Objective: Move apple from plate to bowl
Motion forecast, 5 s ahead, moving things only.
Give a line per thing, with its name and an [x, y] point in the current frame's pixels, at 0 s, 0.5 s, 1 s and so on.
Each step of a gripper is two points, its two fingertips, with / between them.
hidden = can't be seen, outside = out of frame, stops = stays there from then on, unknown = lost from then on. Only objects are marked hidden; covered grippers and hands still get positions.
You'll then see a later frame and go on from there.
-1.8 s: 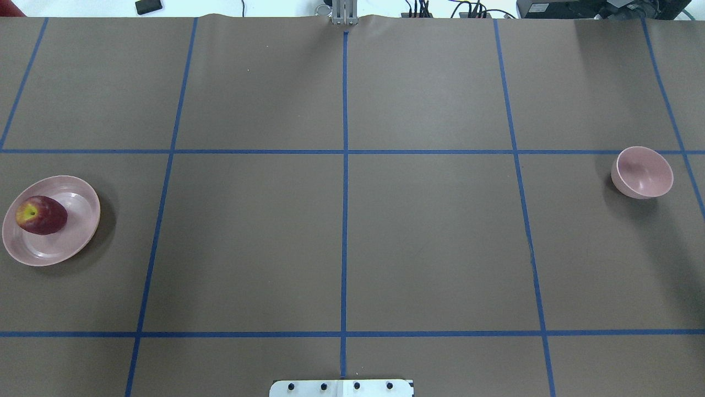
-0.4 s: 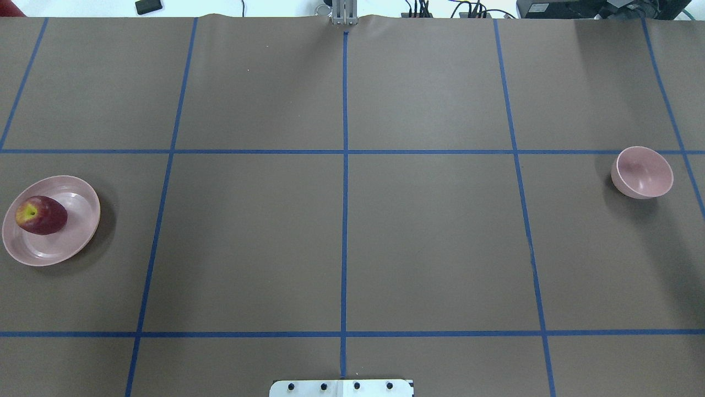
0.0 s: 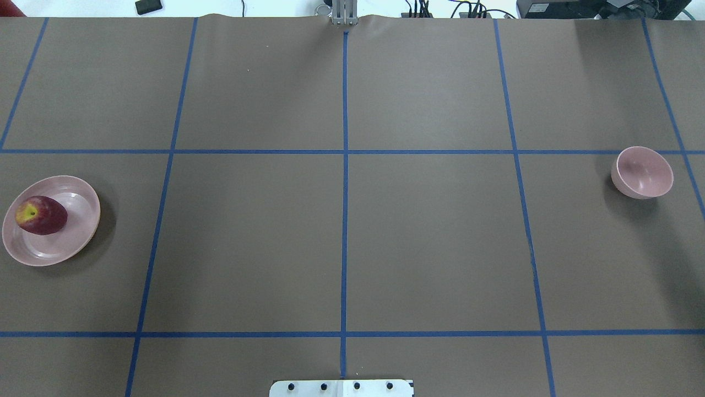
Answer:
pink bowl: [642, 173] [642, 173] [642, 173] [642, 173] [642, 173] [642, 173] [634, 171] [575, 159] [456, 145] [354, 136] [340, 143]
robot's right gripper: outside outside [682, 184]/outside [668, 172]/[704, 173] [651, 175]/[687, 176] [648, 182]/[675, 182] [654, 179]/[657, 179] [618, 163]/[620, 163] [464, 158]/[466, 159] [376, 148]/[377, 149] [364, 155]/[366, 155]

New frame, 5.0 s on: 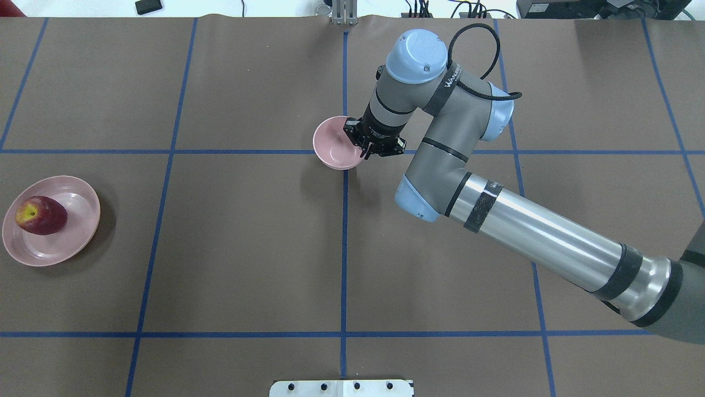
robot's left gripper: outside outside outside outside outside/[32, 205] outside/[35, 210] [19, 194]/[54, 211] [27, 201]/[62, 215] [28, 206]/[63, 219] stops
robot's right gripper: [364, 155]/[366, 155] [368, 155]/[369, 156] [360, 149]/[380, 157] [426, 139]/[463, 157] [480, 155]/[518, 169] [485, 157]/[523, 170] stops

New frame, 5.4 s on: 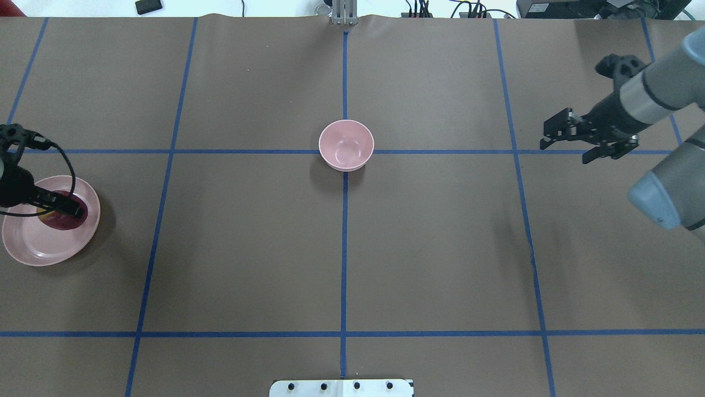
red apple: [63, 211] [178, 177] [261, 157] [340, 139] [347, 145] stops
robot's left gripper: [51, 206]/[81, 214] [157, 169]/[192, 171] [302, 147]/[338, 144] [327, 137]/[361, 133] [334, 140]/[368, 137] [333, 136]/[374, 132] [266, 148]/[308, 146] [97, 157]/[139, 168] outside outside outside
robot's right gripper: [539, 148]/[578, 161] [630, 158]/[669, 163] [642, 160]/[681, 163] [642, 161]/[681, 164] [643, 161]/[682, 164] [642, 160]/[681, 164] [643, 160]/[682, 163] [651, 155]/[690, 159] [681, 148]/outside [689, 150]/outside [683, 147]/outside

